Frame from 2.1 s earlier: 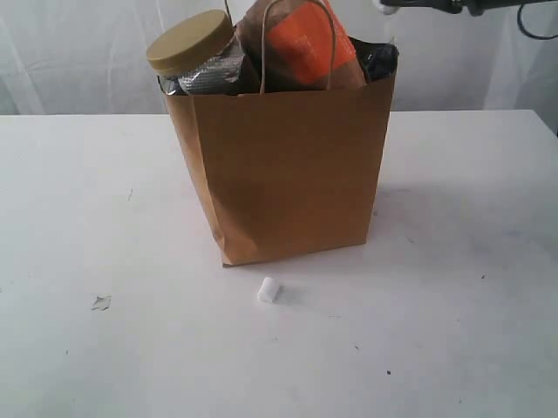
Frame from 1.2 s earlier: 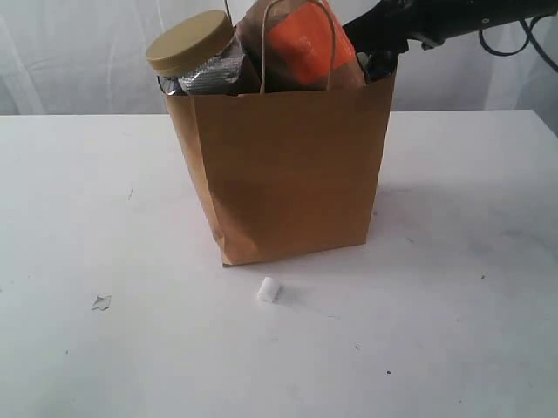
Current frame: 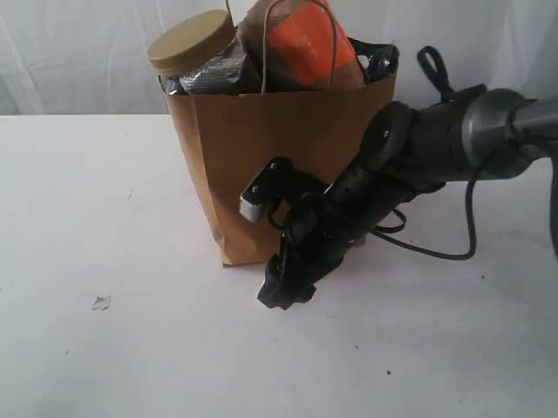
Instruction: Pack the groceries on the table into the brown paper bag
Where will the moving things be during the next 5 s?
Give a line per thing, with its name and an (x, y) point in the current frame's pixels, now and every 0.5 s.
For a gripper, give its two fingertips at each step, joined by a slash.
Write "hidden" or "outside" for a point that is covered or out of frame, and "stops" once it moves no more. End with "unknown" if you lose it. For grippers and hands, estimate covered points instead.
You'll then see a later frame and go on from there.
white marshmallow: (269, 290) (269, 290) (295, 277) (335, 257) (420, 151) (431, 55) (387, 57) hidden hidden hidden hidden
robot's right gripper: (264, 301)/(285, 266) (261, 312)/(278, 276) (266, 293)/(269, 286) (330, 266)/(333, 260) (435, 193)/(437, 190) (426, 46)/(430, 43) (384, 42)/(387, 39) (367, 20)/(376, 11) (356, 42)/(380, 19) (468, 85)/(494, 59) outside

